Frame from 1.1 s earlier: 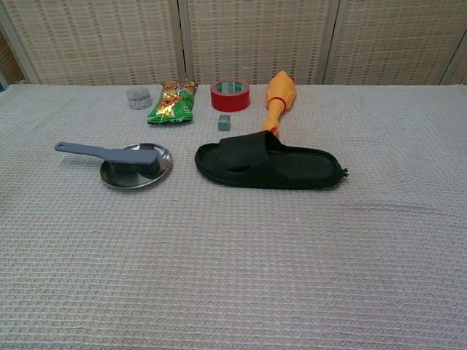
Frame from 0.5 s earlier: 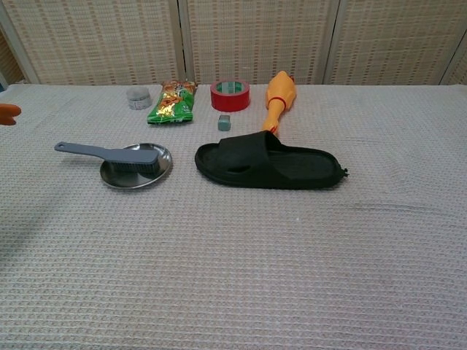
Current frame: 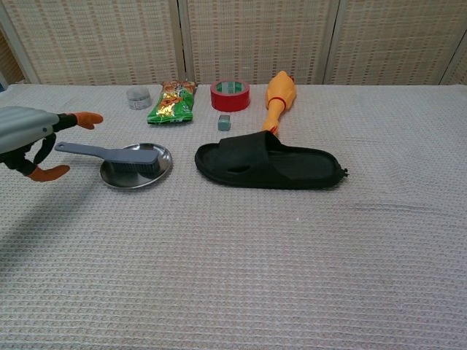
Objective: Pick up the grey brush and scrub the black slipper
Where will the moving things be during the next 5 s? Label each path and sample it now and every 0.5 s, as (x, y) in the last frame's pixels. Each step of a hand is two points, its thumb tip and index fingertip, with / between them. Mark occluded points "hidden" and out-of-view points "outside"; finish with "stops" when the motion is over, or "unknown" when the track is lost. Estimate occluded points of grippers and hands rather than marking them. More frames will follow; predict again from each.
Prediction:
grey brush: (114, 156) (114, 156) (114, 156) (114, 156) (118, 151) (141, 142) (166, 134) (174, 133) (197, 136) (217, 139) (199, 137)
left robot hand: (69, 168)/(102, 119) (101, 167)/(128, 134) (117, 168)/(138, 148) (124, 167)/(142, 150) (129, 161)/(145, 144) (150, 153)/(166, 134) (175, 143)/(190, 125) (183, 142)/(197, 124) (206, 146)/(221, 128) (226, 149)/(239, 131) (211, 145)/(223, 127)
right robot hand: outside outside outside outside outside (450, 159)/(426, 119) (379, 183)/(335, 154) (356, 179)/(317, 163) (350, 179)/(316, 166) stops

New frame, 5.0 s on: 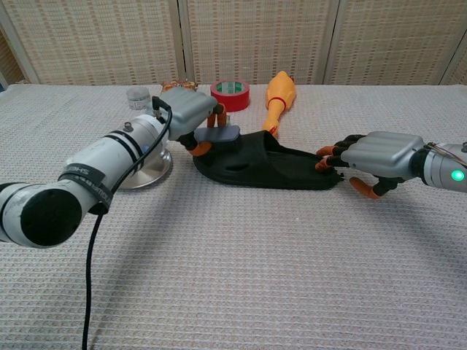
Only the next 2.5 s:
grey brush: (199, 137) (236, 144) (214, 140) (188, 136) (145, 142) (115, 161)
left robot hand: (211, 145)/(223, 127) (242, 157)/(257, 138) (225, 150)/(237, 129) (199, 146)/(213, 123) (153, 153)/(172, 130) (125, 173)/(145, 151)
right robot hand: (350, 180)/(317, 168) (350, 181)/(317, 168) (353, 179)/(318, 167) (358, 167)/(318, 152) (375, 131)/(325, 107) (405, 82)/(345, 50)

